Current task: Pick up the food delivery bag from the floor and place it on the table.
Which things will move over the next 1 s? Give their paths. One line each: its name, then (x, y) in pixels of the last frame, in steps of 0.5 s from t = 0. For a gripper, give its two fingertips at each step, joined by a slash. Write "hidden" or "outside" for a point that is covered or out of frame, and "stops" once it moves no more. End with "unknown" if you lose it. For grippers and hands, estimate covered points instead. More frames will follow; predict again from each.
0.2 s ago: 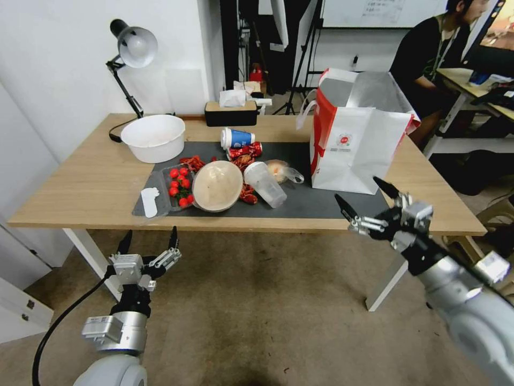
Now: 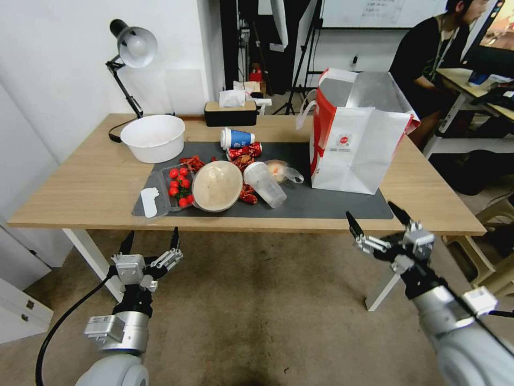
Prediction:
robot's right gripper: (386, 197)/(347, 209) (398, 234)/(356, 238) (394, 238)/(353, 241)

